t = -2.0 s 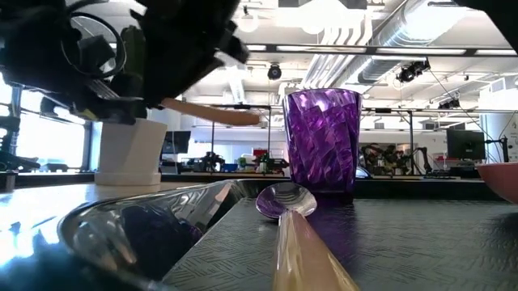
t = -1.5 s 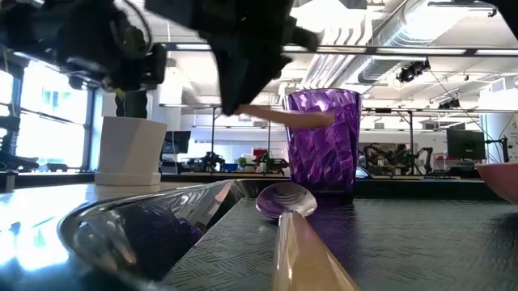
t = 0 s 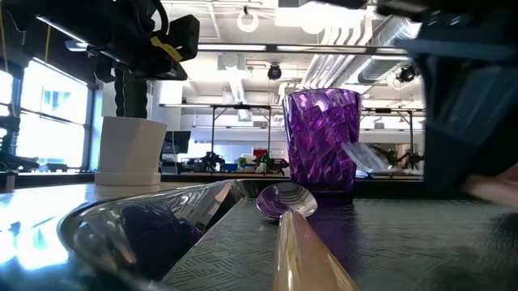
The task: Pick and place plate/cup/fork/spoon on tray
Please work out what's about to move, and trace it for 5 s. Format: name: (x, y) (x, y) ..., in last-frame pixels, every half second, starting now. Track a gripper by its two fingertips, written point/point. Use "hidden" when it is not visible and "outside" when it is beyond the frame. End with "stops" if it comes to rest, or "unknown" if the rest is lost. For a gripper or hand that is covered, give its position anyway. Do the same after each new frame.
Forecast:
fork with pink handle: (449, 179) (446, 192) (443, 205) (442, 215) (443, 214) (445, 214) (442, 213) (442, 218) (435, 218) (435, 218) (411, 224)
black tray: (291, 234) (291, 234) (291, 234) (291, 234) (291, 234) (291, 234) (291, 234) (291, 234) (291, 234) (291, 234) (268, 232)
purple cup: (322, 143) (322, 143) (322, 143) (322, 143) (322, 143) (322, 143) (322, 143) (322, 143) (322, 143) (322, 143) (309, 144)
spoon with tan handle: (303, 241) (303, 241) (303, 241) (303, 241) (303, 241) (303, 241) (303, 241) (303, 241) (303, 241) (303, 241) (250, 224)
robot's right gripper: (441, 191)/(454, 190) (430, 197)/(441, 196) (437, 206)/(474, 198) outside outside/(516, 194) outside/(508, 182) outside/(485, 187) outside/(486, 205) outside/(460, 135) outside outside

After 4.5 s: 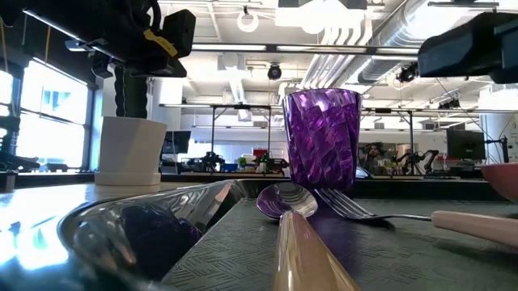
fork with pink handle: (435, 218) (411, 224) (400, 227) stops
black tray: (291, 234) (268, 232) (259, 231) stops
purple cup: (322, 143) (309, 144) (304, 145) stops
spoon with tan handle: (303, 241) (250, 224) (229, 217) stops
pink plate: (503, 180) (491, 183) (486, 184) stops
robot's left gripper: (186, 73)/(186, 73) (187, 74)/(187, 74) (188, 77)/(188, 77) (173, 59)/(173, 59) (165, 71)/(165, 71) (191, 18)/(191, 18) outside outside outside (174, 1)/(174, 1) (164, 25)/(164, 25)
robot's right gripper: outside outside (409, 111)/(349, 118) outside outside outside outside outside outside (418, 2)/(418, 2) (401, 37)/(401, 37)

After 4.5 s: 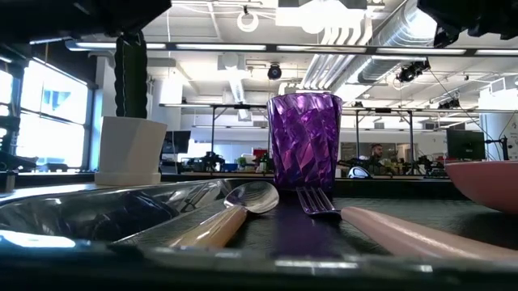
robot's left gripper: (174, 1)/(174, 1) (164, 25)/(164, 25) (149, 28)/(149, 28) (152, 71)/(152, 71) (146, 74)/(146, 74) (139, 74)/(139, 74) (137, 68)/(137, 68) (131, 45)/(131, 45) (124, 54)/(124, 54) (129, 61)/(129, 61) (120, 59)/(120, 59)
robot's right gripper: (418, 2)/(418, 2) (401, 37)/(401, 37) (413, 21)/(413, 21) (410, 44)/(410, 44) (410, 44)/(410, 44) (409, 63)/(409, 63) (410, 41)/(410, 41) (403, 45)/(403, 45) (396, 77)/(396, 77) (406, 59)/(406, 59) (411, 72)/(411, 72)

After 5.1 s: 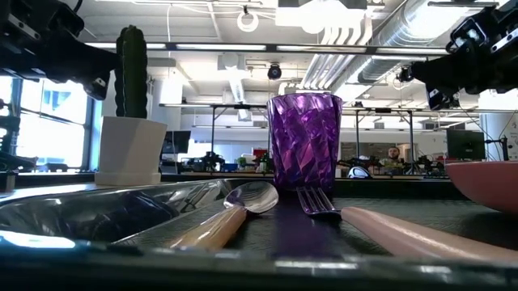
robot's left gripper: (122, 60)/(122, 60) (123, 62)/(123, 62) (123, 62)/(123, 62) (123, 62)/(123, 62) (123, 62)/(123, 62) (123, 62)/(123, 62) (123, 62)/(123, 62) (123, 62)/(123, 62) (125, 100)/(125, 100) stops

